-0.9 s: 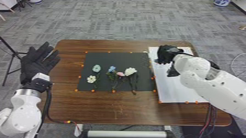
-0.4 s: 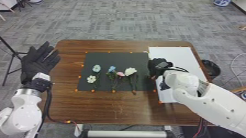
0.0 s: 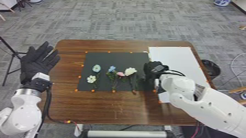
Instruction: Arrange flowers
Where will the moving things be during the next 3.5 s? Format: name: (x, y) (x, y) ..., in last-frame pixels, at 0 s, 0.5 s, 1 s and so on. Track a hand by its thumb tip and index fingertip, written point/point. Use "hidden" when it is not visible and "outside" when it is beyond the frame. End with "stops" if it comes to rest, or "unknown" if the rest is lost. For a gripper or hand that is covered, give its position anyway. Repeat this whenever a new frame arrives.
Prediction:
left hand: (31, 47)/(47, 42) (29, 48)/(45, 43) (28, 48)/(44, 43) (19, 52)/(35, 45) (9, 55)/(26, 47) (8, 57)/(25, 49) (7, 57)/(24, 48) (8, 58)/(26, 50)
right hand: (148, 74)/(146, 78) (146, 73)/(144, 78) (153, 56)/(144, 62) (169, 36)/(161, 34) (186, 28)/(171, 25) (195, 27)/(178, 22) (195, 29)/(177, 23) (196, 29)/(179, 21)

